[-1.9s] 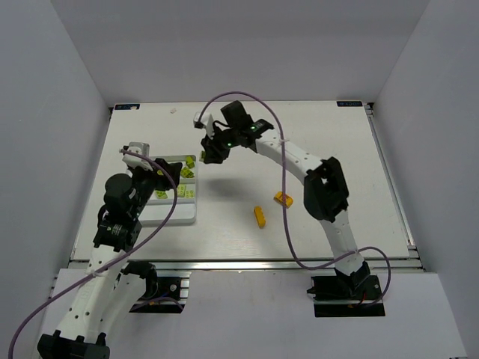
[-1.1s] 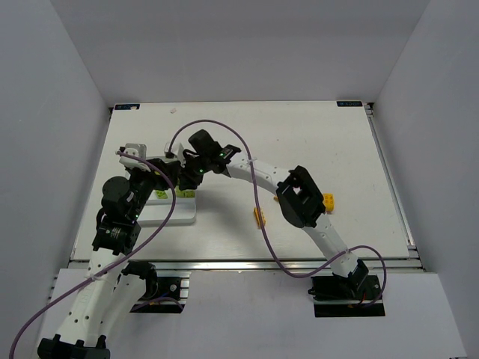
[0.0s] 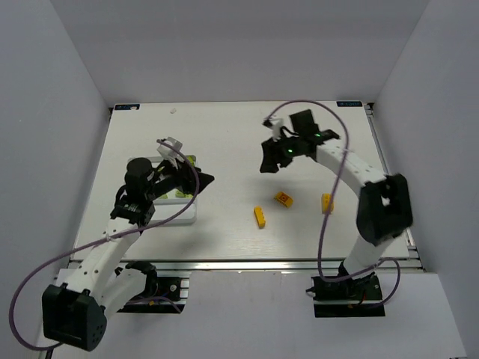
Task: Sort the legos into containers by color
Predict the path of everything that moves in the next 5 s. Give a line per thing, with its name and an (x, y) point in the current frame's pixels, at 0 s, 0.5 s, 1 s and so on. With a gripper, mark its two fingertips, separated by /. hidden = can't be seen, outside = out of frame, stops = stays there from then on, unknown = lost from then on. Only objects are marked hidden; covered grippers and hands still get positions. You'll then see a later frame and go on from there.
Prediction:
long yellow lego brick: (259, 217) (259, 217) (259, 217) (257, 216) (233, 211) (174, 204) (160, 208) stops
yellow lego brick with red print: (283, 199) (283, 199) (283, 199) (283, 199) (283, 199) (283, 199) (283, 199) (283, 199) (283, 199) (280, 197) (246, 178)
robot's left gripper: (202, 170)/(214, 177) (225, 208)/(242, 212) (248, 210)/(270, 213) (256, 214)/(264, 215) (221, 193)/(228, 193) (164, 199)/(171, 197) (155, 206)/(161, 202) (148, 206)/(161, 197) (182, 181)/(202, 182) (173, 172)/(194, 176) (160, 170)/(182, 173)
robot's right gripper: (259, 170)/(267, 164) (307, 171)/(308, 170) (312, 165)/(315, 164) (312, 165)/(316, 164) (313, 167)/(316, 165) (312, 167)/(316, 165) (314, 166)/(319, 165) (307, 172)/(318, 166) (285, 199)/(296, 187) (284, 204)/(291, 195) (262, 190)/(264, 182)

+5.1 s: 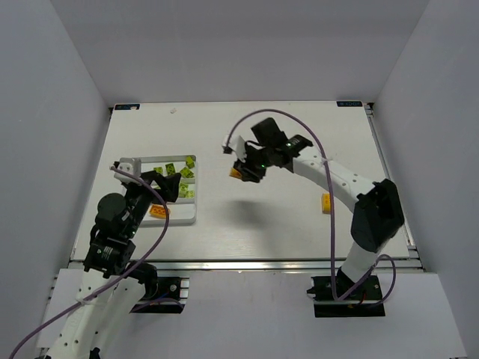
yellow lego brick with red print: (238, 174) (185, 193) (170, 205) hidden (174, 206) stops
rounded yellow lego brick: (327, 203) (327, 203) (327, 203) (327, 203) (327, 203) (327, 203) (327, 203) (324, 203) (285, 191) (210, 179) (182, 199)
robot's left gripper: (156, 170)/(179, 172) (143, 169)/(167, 171) (143, 170)/(166, 171) (143, 170)/(166, 171) (143, 170)/(167, 172) (148, 170)/(172, 173) (152, 170)/(175, 175) (152, 170)/(175, 175) (151, 170)/(174, 175) (146, 171)/(169, 175) (146, 170)/(170, 174)
robot's right gripper: (242, 180)/(244, 172) (187, 197)/(187, 189) (172, 211)/(172, 203) (170, 213)/(170, 198) (205, 193)/(207, 186) (296, 186)/(315, 178) (319, 191)/(339, 189) (322, 197)/(334, 197) (299, 183)/(306, 181) (190, 174)/(192, 166) (173, 196)/(174, 188)

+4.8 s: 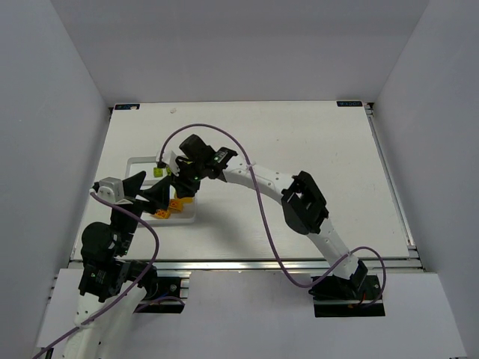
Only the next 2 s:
rounded yellow lego brick: (183, 197) (180, 203) (184, 211) stops
robot's left gripper: (145, 170)/(169, 174) (146, 170)/(169, 174) (148, 169)/(171, 173) (175, 173)/(175, 173) (183, 177)/(204, 186)
robot's right gripper: (178, 195)/(180, 188) (174, 200)/(176, 191) (193, 211)/(196, 198) (262, 181)/(267, 175) (290, 189)/(311, 175)

